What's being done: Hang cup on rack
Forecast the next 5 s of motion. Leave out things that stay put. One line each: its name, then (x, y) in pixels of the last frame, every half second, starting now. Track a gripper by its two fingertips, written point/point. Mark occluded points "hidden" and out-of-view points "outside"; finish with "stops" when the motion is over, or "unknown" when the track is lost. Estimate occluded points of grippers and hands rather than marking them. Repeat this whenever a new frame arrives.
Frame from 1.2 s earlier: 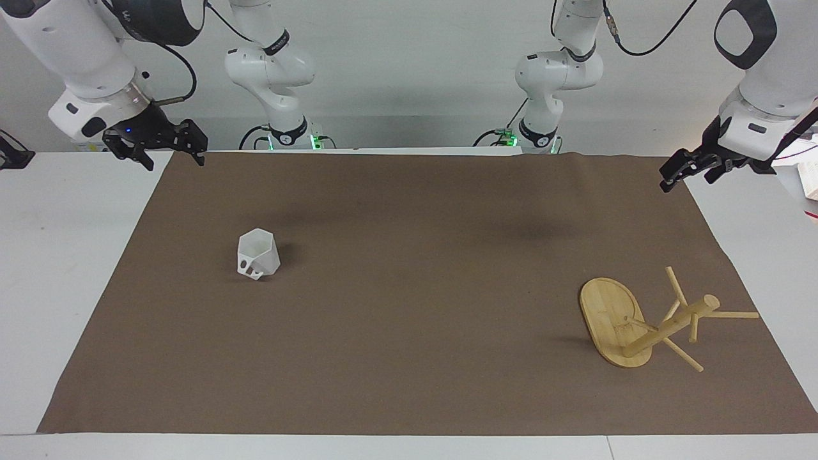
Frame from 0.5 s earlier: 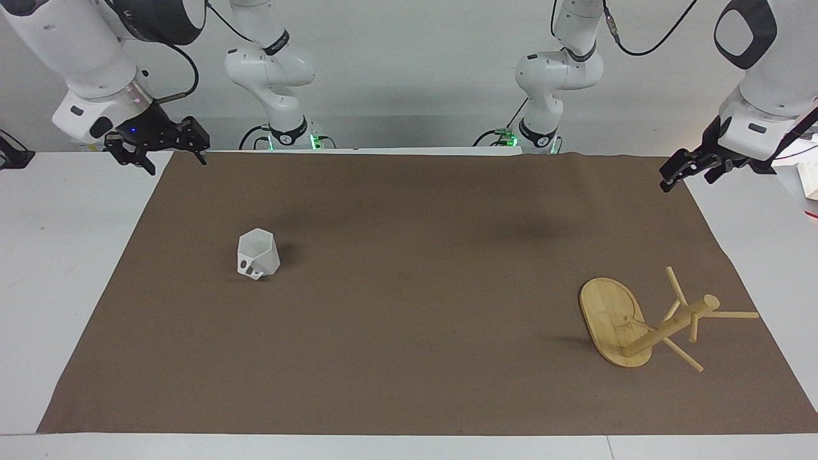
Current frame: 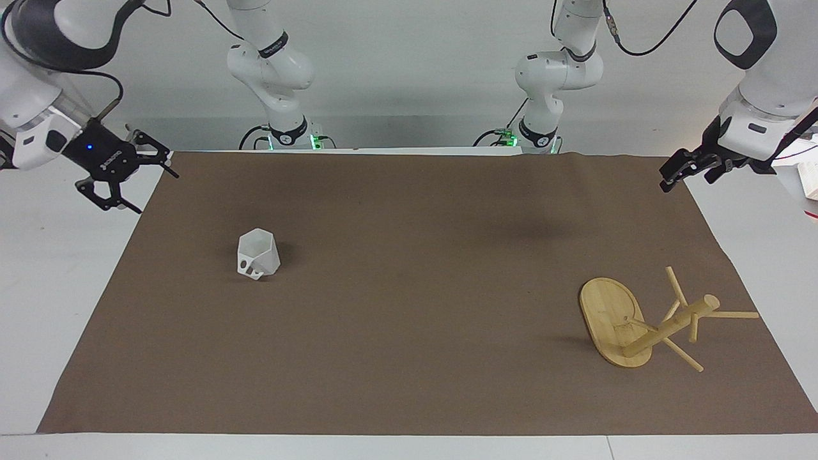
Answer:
white faceted cup: (258, 254) (258, 254) (258, 254) (258, 254) (259, 254) (264, 253) (284, 249) (340, 237) (404, 220) (427, 217) (435, 222)
robot's left gripper: (668, 187)/(709, 179) (668, 187)/(709, 179) (668, 187)/(709, 179) (668, 187)/(709, 179) (668, 187)/(709, 179) (668, 187)/(709, 179) (656, 190)/(698, 183) (573, 207)/(616, 205) (464, 205)/(505, 206) (440, 217)/(472, 217) (443, 217)/(445, 217)
robot's right gripper: (141, 210)/(175, 177) (178, 252)/(195, 217) (232, 262)/(245, 232) (241, 263)/(254, 233) (252, 268)/(265, 239) (266, 266)/(279, 239) (283, 265)/(292, 241) (346, 251)/(353, 222) (417, 238)/(424, 210) (429, 235)/(437, 207) (432, 234)/(440, 207)

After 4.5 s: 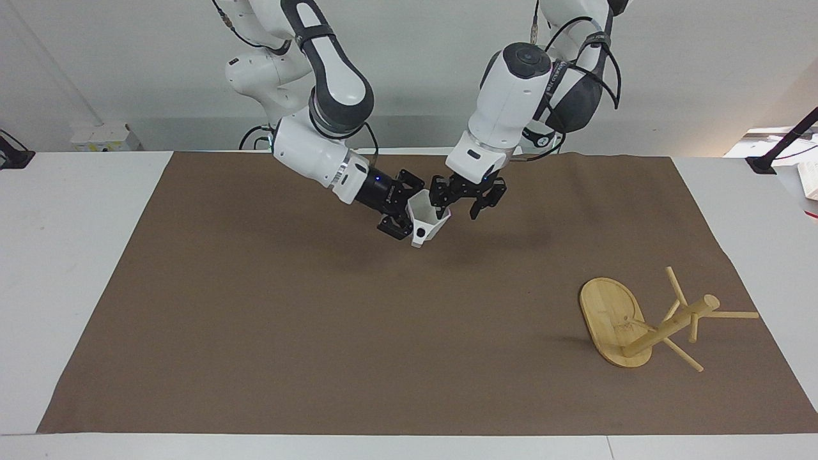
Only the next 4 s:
white faceted cup: (427, 217) (435, 222) (458, 240) (533, 294) (587, 303) (613, 315) (627, 325) (629, 330) (629, 333)
robot's left gripper: (440, 217)/(472, 217) (443, 217)/(445, 217) (468, 230)/(470, 229) (544, 290)/(545, 289) (593, 293)/(594, 292) (620, 294)/(620, 294) (643, 295)/(650, 282) (636, 238)/(663, 223) (668, 167)/(711, 156)
robot's right gripper: (429, 235)/(437, 207) (432, 234)/(440, 207) (417, 238)/(429, 204) (305, 244)/(316, 209) (200, 226)/(222, 190) (165, 181)/(207, 157) (142, 156)/(191, 151) stops

